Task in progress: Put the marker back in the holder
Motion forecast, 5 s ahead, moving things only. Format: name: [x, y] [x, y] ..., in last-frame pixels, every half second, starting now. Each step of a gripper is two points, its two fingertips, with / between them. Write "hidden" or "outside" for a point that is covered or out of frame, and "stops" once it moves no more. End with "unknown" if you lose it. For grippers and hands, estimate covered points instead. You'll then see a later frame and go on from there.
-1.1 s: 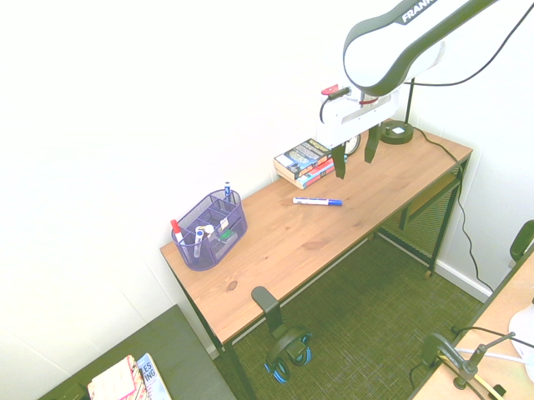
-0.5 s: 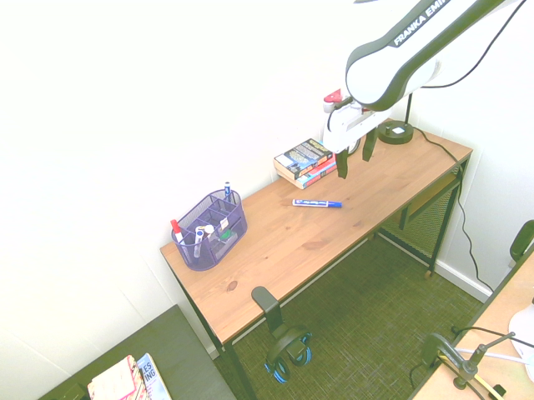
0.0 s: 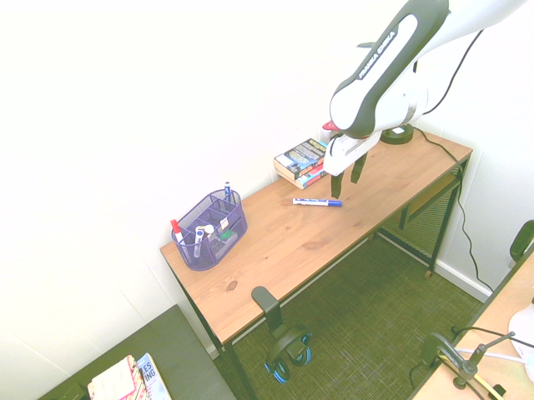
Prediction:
white marker with blue cap: [317, 202] [317, 202] [317, 202] [317, 202] [318, 201] [310, 192] [285, 157] [252, 176] [230, 182] [243, 188] [242, 200]
robot gripper with black fingers: [335, 198]/[354, 182] [328, 210]/[343, 193] [328, 215]/[341, 198] [331, 212]/[340, 202] [333, 209]/[338, 203] [322, 200]/[327, 196] [293, 162]/[301, 158] [253, 177]/[261, 175] [229, 182]/[237, 180] [243, 190]/[251, 187] [241, 202]/[250, 200]

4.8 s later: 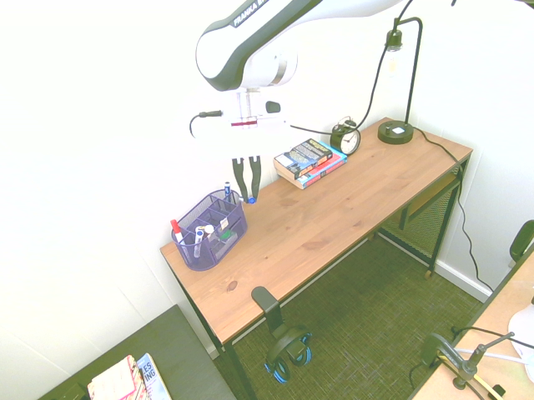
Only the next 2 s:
white marker with blue cap: [246, 199] [235, 201] stops
robot gripper with black fingers: [246, 202]/[255, 199] [234, 203]/[244, 202] [233, 200]/[242, 198] [232, 195]/[240, 194] [232, 193]/[239, 191]

